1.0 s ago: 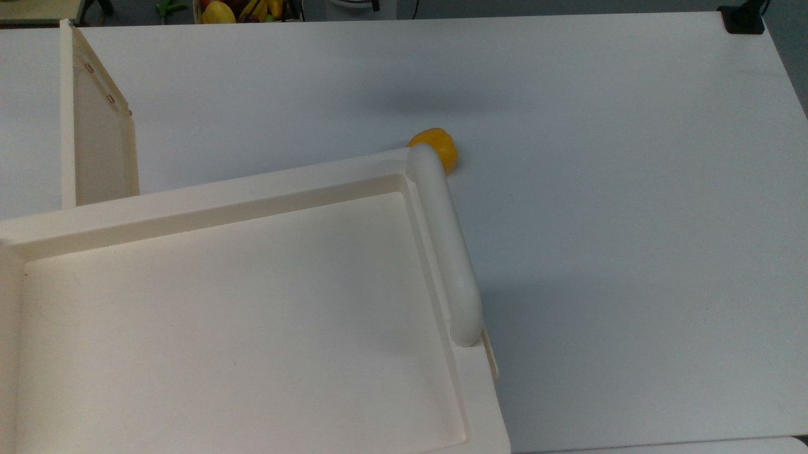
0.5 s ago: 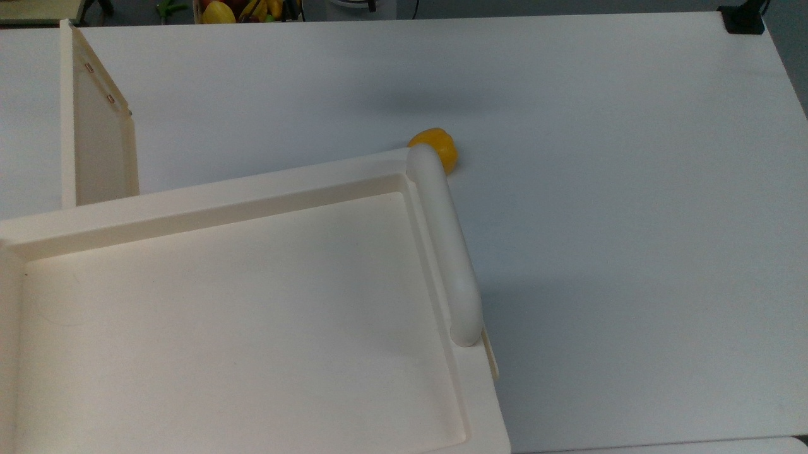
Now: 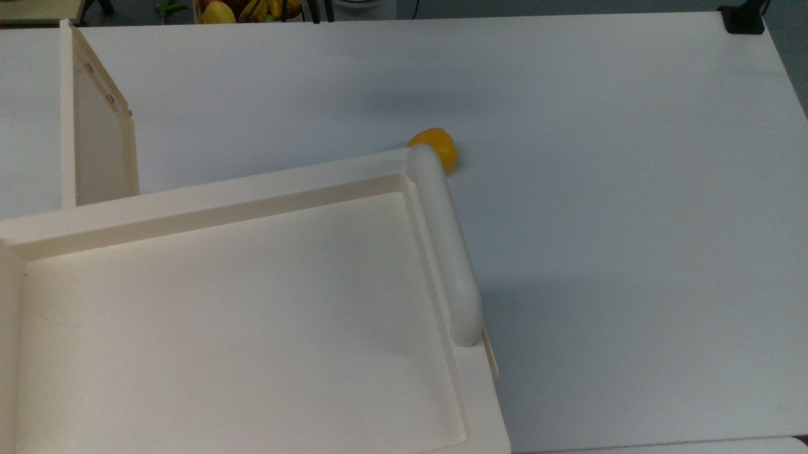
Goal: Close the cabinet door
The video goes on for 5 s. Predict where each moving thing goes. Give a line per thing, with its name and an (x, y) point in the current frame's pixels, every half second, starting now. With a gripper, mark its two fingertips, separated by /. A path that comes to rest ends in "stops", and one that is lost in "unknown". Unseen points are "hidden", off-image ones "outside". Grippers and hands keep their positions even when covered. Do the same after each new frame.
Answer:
cream cabinet door: (101, 161) (101, 161) (101, 161) (101, 161) (101, 161) (127, 160) (160, 163) (195, 177) (223, 203) hidden hidden
gripper: (317, 20)/(332, 18) outside outside (11, 22)/(11, 22) (39, 81)/(40, 81) (96, 108)/(96, 108) (171, 128)/(171, 127) (218, 151)/(219, 151) (234, 183)/(234, 183) (249, 214)/(249, 214) (245, 242)/(245, 242)

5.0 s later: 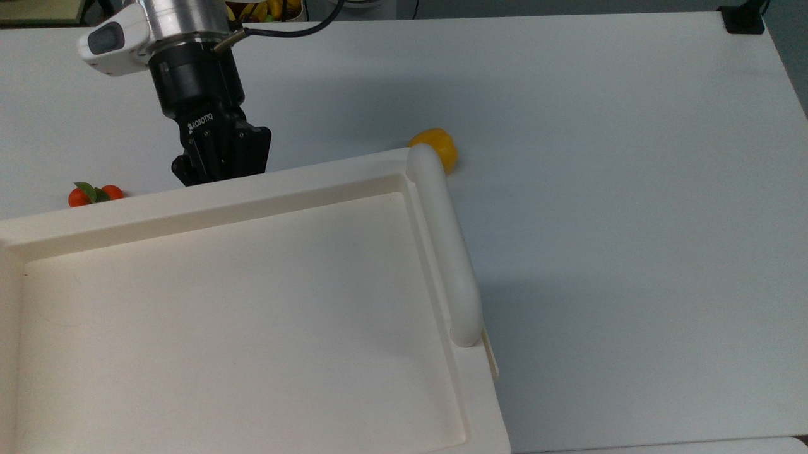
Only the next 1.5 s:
gripper: (245, 241)/(245, 241) (245, 243)/(245, 243) (251, 161)/(257, 159) (225, 26)/(267, 24)

